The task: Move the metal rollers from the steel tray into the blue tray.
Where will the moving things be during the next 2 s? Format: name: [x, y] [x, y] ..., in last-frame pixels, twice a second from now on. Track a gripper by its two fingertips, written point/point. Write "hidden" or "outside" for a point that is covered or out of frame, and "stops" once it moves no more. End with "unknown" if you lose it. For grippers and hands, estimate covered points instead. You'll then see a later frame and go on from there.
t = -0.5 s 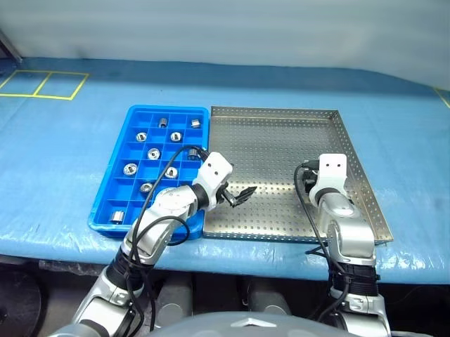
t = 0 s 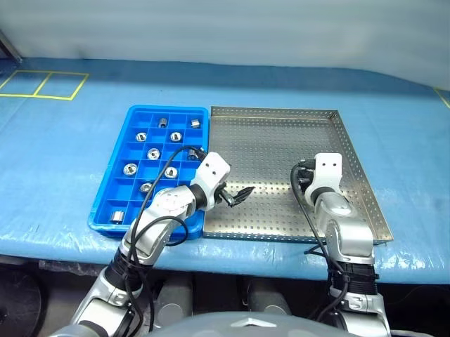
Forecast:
metal roller: hidden [264, 151] [211, 162] [205, 181] [202, 190]
left gripper: [255, 187]/[225, 166] [238, 191]/[207, 171] [202, 197]/[169, 179] [211, 193]/[179, 175] [221, 185]/[189, 166]
right gripper: [314, 166]/[326, 163] [257, 157]/[271, 150] [205, 169]/[217, 159] [208, 170]/[227, 152] [224, 158]/[248, 139]

